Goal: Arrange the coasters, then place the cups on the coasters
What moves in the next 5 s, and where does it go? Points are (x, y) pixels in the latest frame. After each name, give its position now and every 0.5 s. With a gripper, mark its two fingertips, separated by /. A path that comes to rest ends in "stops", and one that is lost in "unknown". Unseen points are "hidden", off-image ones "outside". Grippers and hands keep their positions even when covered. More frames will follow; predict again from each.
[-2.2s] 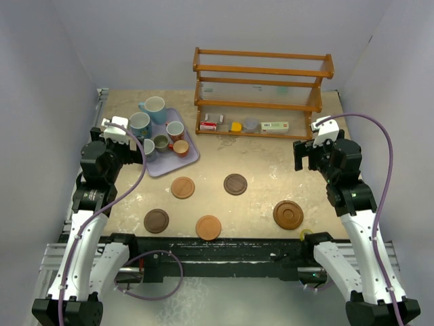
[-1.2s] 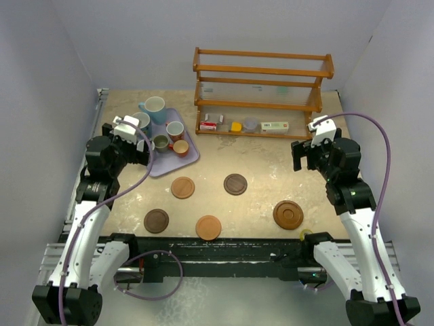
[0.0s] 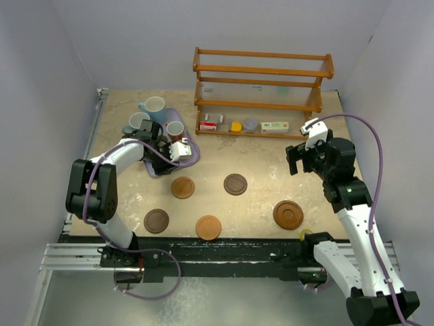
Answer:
lavender tray: (163, 142) (163, 142) (159, 145) (154, 152) (153, 157) stops
light blue mug: (155, 110) (155, 110) (156, 113) (158, 118) (157, 123) stops
teal patterned mug: (139, 126) (139, 126) (137, 126) (135, 130) (134, 134) stops
small olive green cup: (161, 143) (161, 143) (155, 147) (149, 154) (147, 158) (147, 160) (147, 160) (147, 160) (147, 160) (147, 160) hidden
reddish mug with white interior: (176, 131) (176, 131) (170, 137) (165, 147) (163, 152) (163, 154) (163, 154) (163, 154) (163, 154) (163, 154) hidden
small orange cup: (180, 148) (180, 148) (171, 155) (163, 165) (161, 170) (162, 173) (162, 173) (162, 173) hidden hidden hidden
light wooden coaster: (182, 187) (182, 187) (182, 187) (184, 188) (187, 189) (189, 189) (189, 189) (189, 189) (189, 189) (191, 180) (191, 180)
dark wooden coaster: (156, 221) (156, 221) (156, 221) (156, 221) (156, 221) (156, 221) (156, 221) (159, 219) (175, 213) (204, 198) (209, 193)
robot's left gripper: (169, 163)/(171, 173) (168, 171)/(168, 174) (151, 178)/(151, 180) (139, 187)/(139, 188) (141, 192)/(140, 194) (145, 189)/(142, 203) (159, 204)/(155, 221) (169, 202)/(166, 218) (187, 191)/(183, 207) (213, 172)/(210, 186) (206, 163)/(205, 179)

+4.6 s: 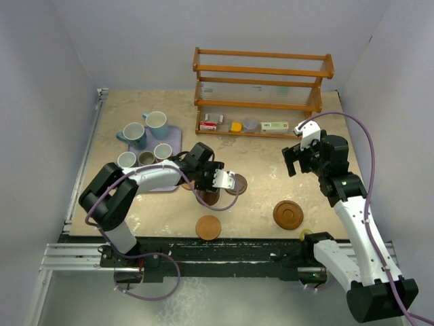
light wooden coaster: (191, 180) (191, 180) (192, 179) (204, 170) (210, 166) stops
dark wooden coaster: (235, 184) (235, 184) (235, 184) (235, 184) (235, 184) (235, 184) (235, 184) (235, 184) (235, 184) (236, 174) (237, 169)
robot's left gripper: (213, 172)/(210, 186) (206, 163)/(205, 180) (196, 159)/(196, 174) (212, 148)/(214, 163) (217, 147)/(219, 162) (205, 151)/(208, 169) (176, 150)/(185, 171) (165, 144)/(178, 164) stops
robot's right gripper: (286, 159)/(310, 147) (286, 160)/(309, 148) (286, 160)/(309, 148) (286, 161)/(309, 148) (286, 161)/(310, 148) (273, 167)/(292, 151) (239, 180)/(251, 162) (236, 177)/(246, 159) (238, 175)/(247, 157) (237, 164)/(248, 147) (238, 158)/(249, 141)

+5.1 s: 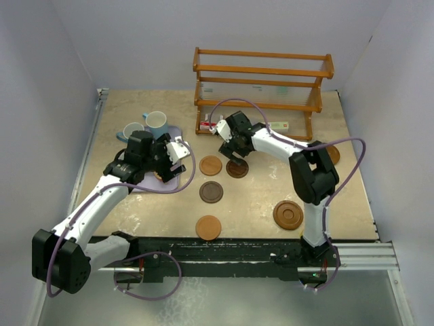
light wooden coaster: (208, 228) (208, 228) hidden (212, 225) (226, 214) (236, 198) (239, 193) stops
large brown grooved coaster: (288, 215) (288, 215) (288, 215) (288, 215) (288, 215) (288, 215) (288, 215) (288, 215) (288, 215) (287, 213) (283, 201)
robot's left gripper: (171, 149)/(180, 170) (201, 190)/(194, 212) (212, 217)/(198, 235) (212, 219)/(199, 234) (228, 214)/(221, 223) (238, 199)/(234, 207) (240, 196)/(237, 204) (239, 196)/(232, 210) (219, 184)/(213, 202) (203, 171)/(202, 190) (189, 161)/(192, 179)
robot's right gripper: (238, 160)/(249, 143) (249, 162)/(262, 143) (267, 175)/(282, 157) (266, 178)/(281, 160) (269, 176)/(285, 158) (276, 172)/(294, 157) (284, 178)/(302, 163) (291, 199)/(305, 182) (290, 209)/(299, 192) (288, 208)/(296, 194) (282, 189)/(291, 177)

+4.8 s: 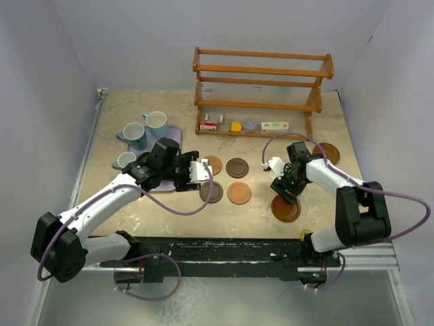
large brown grooved coaster: (285, 208) (278, 192) (271, 176) (267, 165) stops
large brown grooved coaster: (326, 154) hidden hidden hidden (326, 154) (326, 154) (326, 155) (324, 160) (311, 173) (293, 182) (285, 188)
robot's left gripper: (196, 165)/(197, 184) (182, 158)/(187, 176) (179, 155)/(185, 174) (178, 155)/(185, 174) (178, 158)/(184, 177) (178, 159)/(184, 177) (177, 159)/(184, 177) (177, 158)/(184, 177) (175, 158)/(182, 177) (174, 158)/(180, 176) (171, 152)/(178, 170)
robot's right gripper: (286, 202)/(294, 189) (273, 169)/(281, 157) (266, 162)/(275, 149) (283, 157)/(296, 145) (309, 164)/(323, 154) (313, 161)/(326, 151) (314, 164)/(325, 155) (312, 170)/(321, 162) (297, 185)/(303, 175) (283, 195)/(287, 183) (278, 203)/(280, 191)

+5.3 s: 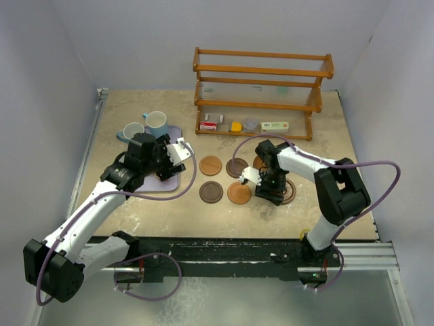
large brown grooved coaster: (281, 191) (273, 194) (270, 195) stops
robot's left gripper: (166, 148)/(175, 166) (162, 146)/(172, 164) (152, 138)/(167, 155) (127, 122)/(150, 134) (106, 116)/(131, 120) (112, 110)/(132, 113) (120, 117)/(132, 122) (125, 123)/(132, 127) (129, 125)/(133, 127) (130, 127)/(132, 128) (126, 125)/(127, 126)
robot's right gripper: (275, 206)/(276, 193) (267, 210)/(268, 197) (259, 193)/(262, 174) (266, 160)/(283, 143) (275, 154)/(297, 141) (273, 156)/(295, 142) (272, 158)/(292, 143) (271, 159)/(291, 144) (271, 160)/(291, 145) (271, 160)/(291, 145) (267, 154)/(286, 139)

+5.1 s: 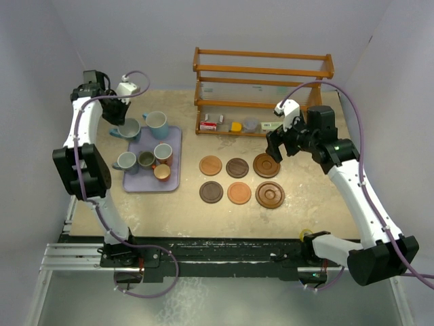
teal patterned mug: (128, 130) (165, 129) (212, 126) (220, 127) (230, 129) (241, 131) (264, 141) (265, 148) (266, 153) (267, 156) (268, 156)
robot's left gripper: (124, 122)/(125, 123) (151, 99)/(153, 99) (204, 117)/(205, 118) (216, 114)/(218, 114) (223, 115)/(224, 116) (227, 122)/(233, 125) (194, 113)/(208, 129) (180, 121)/(195, 139) (176, 120)/(191, 138) (173, 119)/(189, 137) (170, 118)/(187, 135)
robot's right gripper: (266, 150)/(285, 135) (248, 130)/(267, 116) (232, 119)/(250, 111) (231, 119)/(246, 115) (239, 121)/(241, 120) (251, 127)/(253, 126) (273, 138)/(274, 137) (272, 149)/(273, 149) stops

